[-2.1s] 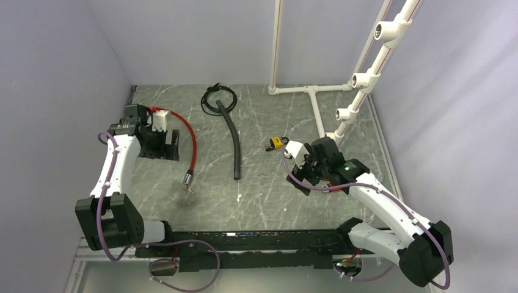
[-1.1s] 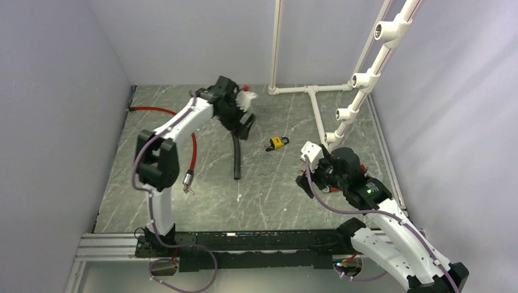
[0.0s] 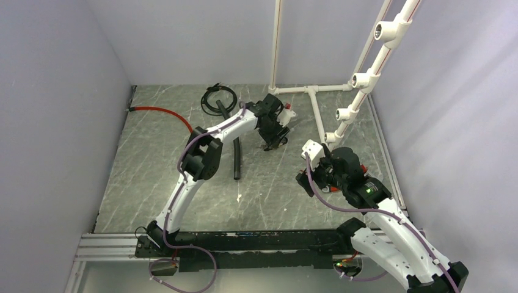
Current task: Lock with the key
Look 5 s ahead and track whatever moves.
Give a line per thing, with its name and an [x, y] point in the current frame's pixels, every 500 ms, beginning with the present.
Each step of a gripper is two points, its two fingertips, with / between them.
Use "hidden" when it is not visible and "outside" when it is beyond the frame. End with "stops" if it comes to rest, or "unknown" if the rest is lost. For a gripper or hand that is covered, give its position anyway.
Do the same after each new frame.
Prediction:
yellow padlock: [278, 142] [257, 167] [263, 171] [263, 172] [263, 172] [263, 172] [262, 172] [261, 172] [261, 172] hidden hidden
small keys on ring: [268, 148] [253, 175] [260, 184] [261, 184] [261, 184] [261, 184] [261, 184] [261, 184] [261, 183] [263, 181] [267, 185]
robot's left gripper: [270, 140]/[277, 148] [252, 166]/[263, 171] [262, 172]/[276, 178] [217, 134]/[234, 137] [192, 129]/[211, 127] [187, 127]/[206, 125] [187, 127]/[206, 125] [179, 119]/[200, 118] [180, 119]/[200, 119] [183, 122]/[203, 123] [199, 130]/[212, 141]
robot's right gripper: [299, 181]/[314, 162] [297, 182]/[311, 162] [295, 182]/[309, 162] [279, 176]/[294, 160] [261, 184]/[276, 173] [254, 180]/[269, 171] [246, 174]/[260, 163] [253, 172]/[268, 160] [255, 178]/[269, 167] [257, 176]/[266, 169] [254, 175]/[259, 168]

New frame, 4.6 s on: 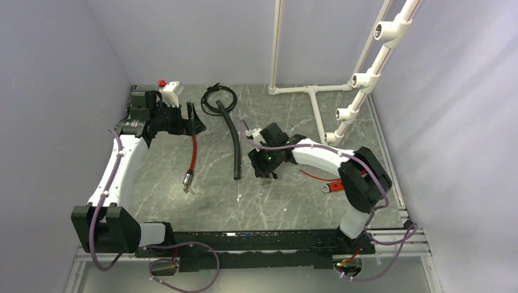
yellow padlock: hidden hidden [257, 186] [257, 186] [255, 185] [254, 182] [258, 174] [260, 173] [260, 174] [258, 166] [258, 165]
small keys on ring: [265, 180] [267, 186] [270, 192] [271, 194] [269, 193] [267, 190] [271, 179] hidden [273, 186] hidden hidden
robot's left gripper: [186, 125]/[205, 127] [205, 138]/[214, 152] [236, 170]/[233, 190] [252, 177]/[248, 191] [248, 186]/[248, 186] [245, 181]/[245, 181] [249, 173]/[249, 173] [251, 172]/[251, 172] [251, 167]/[251, 172] [239, 158]/[238, 172] [246, 165]/[246, 167]
robot's right gripper: [257, 175]/[265, 168] [255, 180]/[258, 173] [258, 192]/[258, 185] [258, 192]/[257, 186] [258, 190]/[258, 179] [264, 184]/[266, 162] [262, 188]/[261, 169] [261, 190]/[259, 177] [260, 186]/[259, 179] [257, 177]/[257, 169] [257, 178]/[257, 170]

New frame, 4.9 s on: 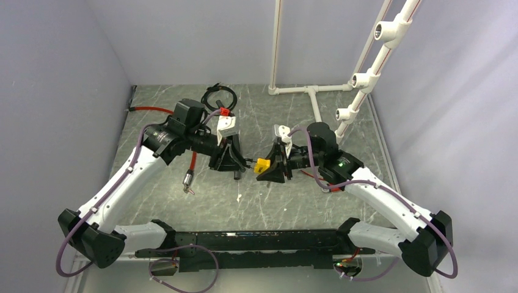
yellow padlock: [258, 165] [259, 167] [260, 169] [261, 172] [262, 175] [262, 173] [261, 173] [261, 171] [261, 155] [264, 146] [265, 144]
small keys on ring: hidden hidden [271, 183] hidden hidden hidden hidden hidden [275, 159] [278, 150] hidden
robot's left gripper: [246, 163]/[245, 169] [247, 167]/[247, 169] [248, 168]/[247, 170] [254, 171]/[254, 172] [254, 176]/[254, 177] [250, 169]/[249, 179] [251, 161]/[250, 175] [254, 169]/[254, 173] [250, 154]/[250, 154] [253, 146]/[253, 146] [254, 143]/[254, 143]
robot's right gripper: [257, 177]/[256, 169] [258, 180]/[257, 172] [258, 181]/[258, 172] [259, 186]/[258, 178] [261, 190]/[260, 182] [261, 186]/[259, 178] [261, 187]/[260, 179] [261, 186]/[260, 178] [263, 174]/[263, 153] [259, 163]/[258, 146] [256, 163]/[255, 152]

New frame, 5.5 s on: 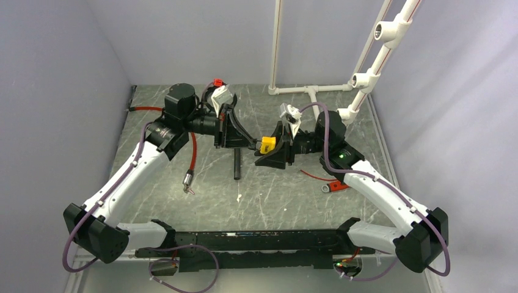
yellow padlock: [265, 145] [264, 147] [264, 148] [265, 150] [266, 152] [267, 153] [267, 155] [261, 155] [259, 157] stops
robot's left gripper: [256, 144]/[256, 144] [249, 145]/[248, 151] [248, 148]/[248, 153] [251, 152]/[251, 152] [255, 156]/[255, 156] [258, 157]/[258, 157] [260, 160]/[260, 160] [263, 152]/[263, 152] [256, 155]/[256, 155] [248, 146]/[249, 154] [254, 151]/[254, 163]
robot's right gripper: [255, 162]/[254, 154] [255, 164]/[254, 157] [255, 165]/[254, 158] [255, 167]/[254, 160] [257, 172]/[255, 165] [257, 172]/[255, 165] [257, 176]/[254, 170] [251, 175]/[249, 170] [250, 178]/[250, 172] stops

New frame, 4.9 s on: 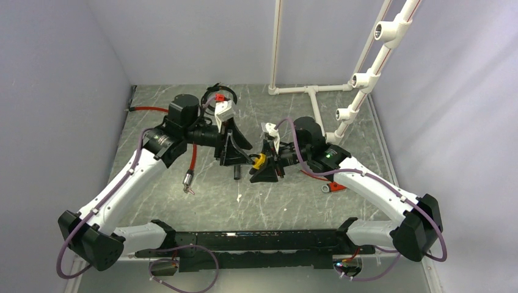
yellow padlock: [257, 160] [257, 157] [253, 159] [250, 161] [251, 160] [244, 150] [232, 135] [227, 131] [227, 133] [227, 137] [230, 139]
small keys on ring: hidden hidden hidden [262, 169] [264, 171] [264, 171] [267, 165] hidden [274, 126] stops
robot's left gripper: [252, 147]/[253, 161] [253, 155]/[253, 155] [244, 158]/[244, 158] [245, 158]/[244, 158] [245, 157]/[245, 157] [238, 148]/[238, 148] [226, 134]/[226, 134] [222, 131]/[222, 131] [222, 132]/[222, 132] [222, 137]/[222, 137] [226, 136]/[226, 136]
robot's right gripper: [250, 180]/[250, 173] [250, 177]/[249, 170] [262, 173]/[262, 156] [263, 171]/[263, 163] [261, 167]/[261, 166] [265, 170]/[265, 170] [268, 161]/[268, 161] [270, 131]/[270, 131] [275, 122]/[275, 122] [270, 122]/[279, 114] [264, 143]/[273, 120]

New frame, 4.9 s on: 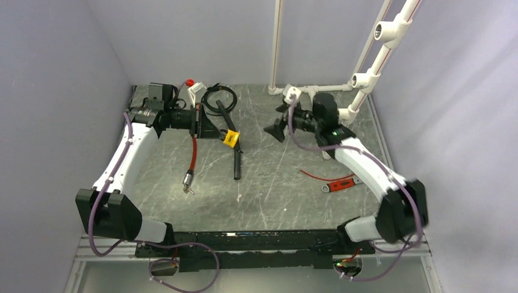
yellow padlock: [230, 138] [233, 145] [236, 152] [237, 159] [240, 166] [243, 171] [244, 175] [246, 180] [246, 175] [245, 166] [244, 159]
robot's left gripper: [224, 136]/[224, 136] [229, 142]/[229, 142] [231, 150]/[231, 150] [233, 158]/[233, 158] [235, 162]/[235, 162] [239, 168]/[239, 168] [240, 174]/[240, 174] [242, 177]/[242, 177] [243, 177]/[243, 177] [240, 163]/[240, 163] [242, 157]/[242, 157]
robot's right gripper: [264, 129]/[275, 111] [255, 175]/[259, 147] [248, 177]/[252, 148] [247, 176]/[251, 151] [248, 176]/[250, 158] [249, 180]/[249, 164] [250, 186]/[249, 172] [251, 189]/[250, 176] [251, 189]/[252, 174] [253, 184]/[260, 161] [243, 168]/[253, 148]

